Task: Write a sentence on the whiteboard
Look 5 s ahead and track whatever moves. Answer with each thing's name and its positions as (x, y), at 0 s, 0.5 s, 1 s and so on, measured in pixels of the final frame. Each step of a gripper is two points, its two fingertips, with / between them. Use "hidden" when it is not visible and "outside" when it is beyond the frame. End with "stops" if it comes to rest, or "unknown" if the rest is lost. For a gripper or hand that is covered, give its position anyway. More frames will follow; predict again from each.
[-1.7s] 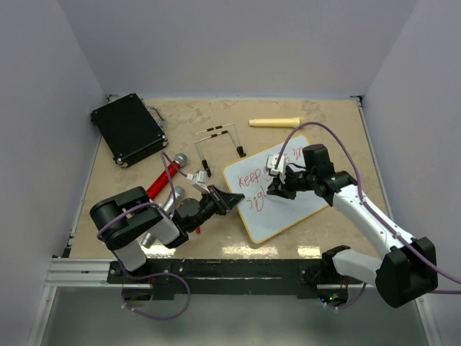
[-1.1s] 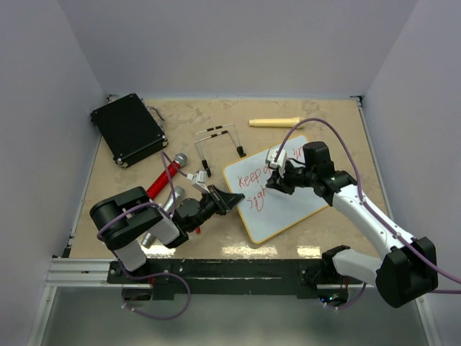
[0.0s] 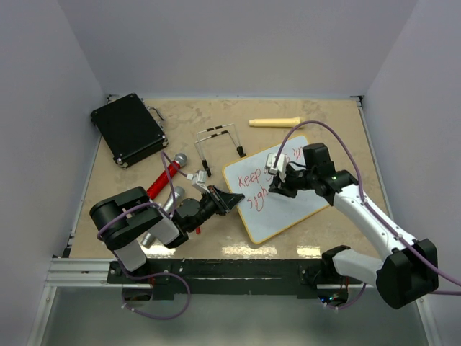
red-ink marker: (276, 188) (275, 185) (276, 183) (277, 181) (277, 181) (278, 185) (279, 185) (290, 172) (292, 177) (292, 181) (291, 181)
robot's right gripper: (270, 189)/(271, 186) (269, 184)/(270, 181) (271, 182)/(272, 179) (271, 179)/(272, 177) (270, 179)/(271, 177) (272, 186)/(272, 183) (275, 184)/(275, 182) (279, 166)/(280, 163) (285, 177)/(285, 174) (285, 181)/(285, 177) (284, 181)/(285, 178)

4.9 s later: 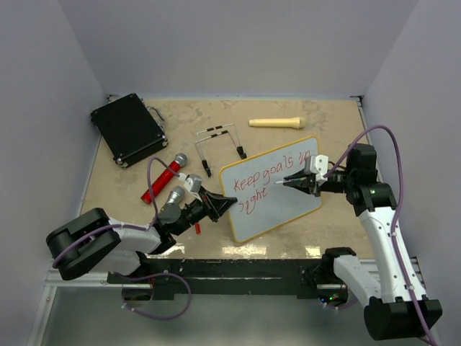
yellow-framed whiteboard: (272, 189) (271, 189) (269, 190) (266, 190) (263, 191) stops
red-ink marker: (291, 181) (291, 181) (291, 181) (290, 183) (289, 182) (290, 183) (291, 185) (288, 185) (283, 187) (281, 185) (278, 181)
robot's left gripper: (235, 198)/(236, 198) (233, 199)/(234, 199) (233, 199)/(233, 199) (231, 198)/(231, 199) (228, 199)/(228, 200) stops
robot's right gripper: (284, 181)/(285, 178) (284, 181)/(284, 178) (284, 182)/(285, 179) (284, 183)/(284, 180) (282, 183)/(283, 180) (281, 183)/(282, 181) (283, 184)/(284, 182) (280, 187)/(281, 185) (275, 188)/(275, 185) (273, 186)/(273, 183) (271, 182)/(271, 179)

